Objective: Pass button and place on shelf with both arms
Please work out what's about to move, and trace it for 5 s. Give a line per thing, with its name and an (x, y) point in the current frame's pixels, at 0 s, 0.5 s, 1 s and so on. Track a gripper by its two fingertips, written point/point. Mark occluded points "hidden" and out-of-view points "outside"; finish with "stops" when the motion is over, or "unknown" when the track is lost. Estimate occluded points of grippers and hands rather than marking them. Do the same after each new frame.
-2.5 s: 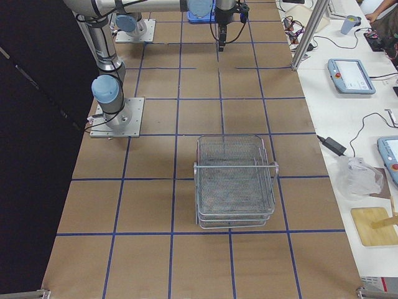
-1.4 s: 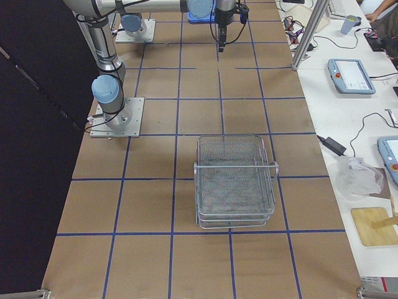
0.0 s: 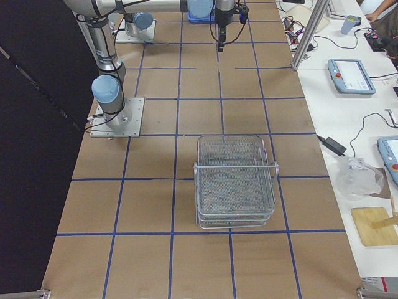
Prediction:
robot's left gripper: (212, 8)/(211, 14) (212, 10)/(211, 15) (214, 10)/(213, 13) (218, 5)/(217, 8) (223, 4)/(220, 6) (228, 10)/(223, 11) (229, 18)/(224, 18) (228, 19)/(222, 19) (228, 20)/(220, 20) (221, 22)/(214, 23) (217, 21)/(210, 22)
robot's right gripper: (220, 39)/(220, 52) (220, 39)/(220, 52) (222, 38)/(222, 51) (224, 36)/(224, 48) (225, 39)/(227, 52) (221, 43)/(228, 58) (212, 42)/(225, 54) (203, 43)/(220, 50) (201, 33)/(219, 35) (203, 26)/(222, 25) (205, 23)/(224, 23)

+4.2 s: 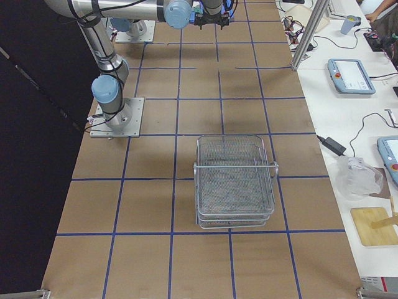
red push button: hidden hidden (214, 18) (214, 18) (213, 18) (212, 18) (211, 19) (210, 19) (210, 18) (211, 21) (216, 40)
robot's left gripper: (225, 22)/(218, 22) (219, 21)/(211, 21) (217, 23)/(209, 23) (216, 23)/(208, 24) (215, 23)/(207, 24) (213, 24)/(205, 25) (213, 25)/(205, 26) (213, 24)/(205, 25) (213, 23)/(205, 24) (222, 16)/(205, 19) (228, 12)/(211, 15)
robot's right gripper: (203, 27)/(221, 27) (205, 27)/(223, 26) (204, 18)/(224, 18) (204, 17)/(223, 17) (203, 17)/(222, 17) (205, 18)/(222, 18) (205, 17)/(220, 18) (206, 19)/(219, 19) (208, 18)/(216, 19) (208, 19)/(216, 19) (214, 41)/(222, 41)

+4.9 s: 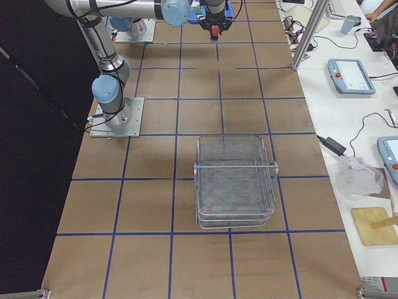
red push button: (215, 33) (224, 80) (233, 124) (233, 138) (232, 144) stops
robot's left gripper: (227, 12)/(210, 15) (228, 11)/(214, 15) (223, 2)/(213, 8) outside outside outside outside outside stops
robot's right gripper: (212, 34)/(221, 35) (226, 87)/(235, 89) (229, 124)/(239, 126) (229, 140)/(239, 142) (228, 144)/(238, 146) (226, 142)/(240, 145) (220, 113)/(240, 119) (217, 53)/(233, 61) (213, 33)/(221, 44) (217, 39)/(219, 51) (218, 38)/(220, 50)

